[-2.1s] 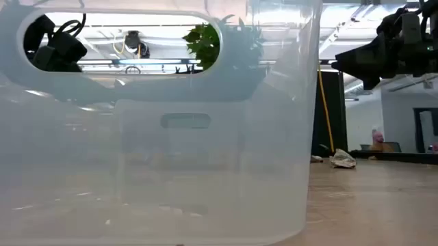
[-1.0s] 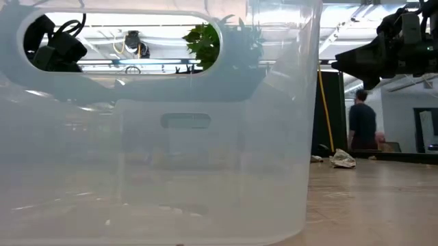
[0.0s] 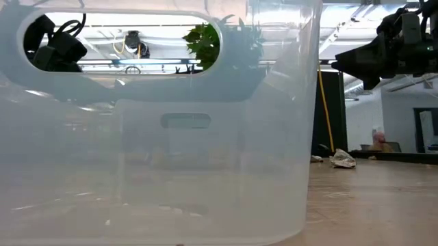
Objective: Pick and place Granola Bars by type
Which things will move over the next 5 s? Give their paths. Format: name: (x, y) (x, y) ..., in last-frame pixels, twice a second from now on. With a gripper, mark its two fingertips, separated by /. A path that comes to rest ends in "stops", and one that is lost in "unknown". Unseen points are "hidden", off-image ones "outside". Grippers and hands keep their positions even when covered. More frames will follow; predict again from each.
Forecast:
right gripper: (332, 66)/(336, 57) (332, 66)/(336, 57) (332, 66)/(336, 57) (332, 65)/(336, 56) (332, 63)/(336, 55) (329, 61)/(332, 54) (321, 79)/(324, 75) (324, 131)/(332, 126) (324, 149)/(340, 146) (324, 155)/(344, 153) (327, 159)/(345, 156)

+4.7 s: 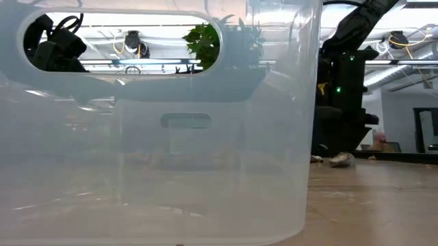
light blue granola bar: (342, 160) (342, 159) (339, 154) (346, 86) (385, 28) hidden hidden hidden hidden hidden hidden
right gripper: (325, 158)/(346, 155) (328, 159)/(344, 157) (330, 153)/(341, 151) (339, 85)/(352, 82) (377, 26)/(392, 26) outside outside outside outside outside (428, 145)/(437, 143)

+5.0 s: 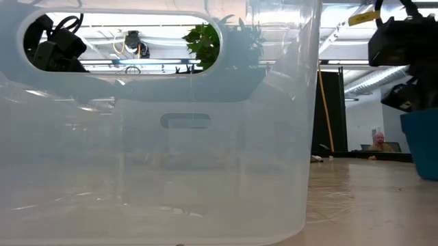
teal plastic bin: (427, 143) (423, 143) (419, 143) (417, 143) stops
right gripper: (428, 145)/(437, 143) (420, 145)/(434, 143) (412, 145)/(431, 142) (408, 143)/(430, 141) (407, 140)/(431, 138) (396, 66)/(419, 60) (321, 46)/(326, 41) (291, 68)/(302, 67) (294, 108)/(309, 106) (296, 136)/(313, 135) (298, 148)/(316, 146)

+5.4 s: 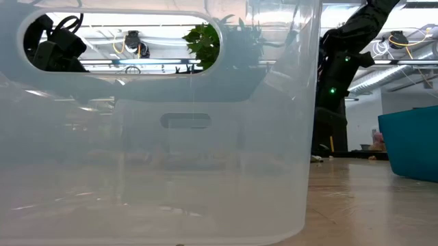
blue and orange granola bar: (309, 159) (312, 158) (312, 152) (306, 125) (305, 95) (324, 52) (350, 23) (358, 3) (408, 16) (398, 13) (360, 24)
right gripper: (300, 157)/(318, 156) (304, 157)/(316, 156) (306, 150)/(314, 149) (302, 116)/(309, 115) (302, 79)/(310, 77) (319, 29)/(328, 27) (352, 0)/(363, 0) (359, 0)/(371, 0) outside outside (363, 0)/(374, 0)

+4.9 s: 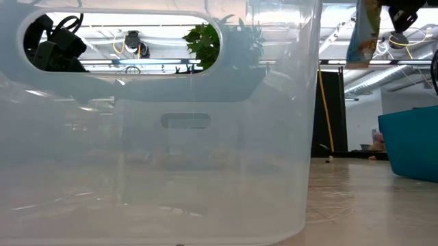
blue and orange granola bar: (364, 26) (349, 18) (348, 18) (348, 29) (351, 66) (387, 55) (426, 40) hidden hidden hidden hidden
right gripper: (365, 0)/(376, 0) (355, 0)/(365, 0) (355, 0)/(366, 0) (355, 7)/(364, 6) (345, 42)/(352, 37) (368, 31)/(378, 25) (426, 46)/(428, 42) outside outside (389, 94)/(401, 83) (307, 54)/(323, 36)

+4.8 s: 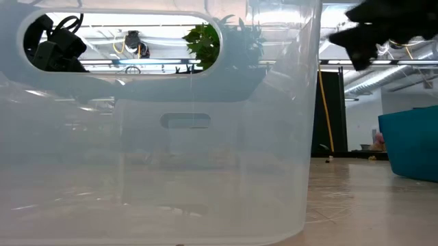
blue, white and green granola bar: hidden hidden hidden hidden hidden hidden (323, 63) (358, 35) (383, 26) (385, 17) (391, 20)
right gripper: (328, 38)/(346, 14) (275, 77)/(290, 68) (265, 127)/(288, 124) (260, 153)/(283, 152) (265, 159)/(277, 157) (286, 123)/(294, 120) (309, 78)/(318, 72) (351, 32)/(362, 26) (376, 22)/(389, 17) (378, 12)/(393, 8) (387, 15)/(401, 11)

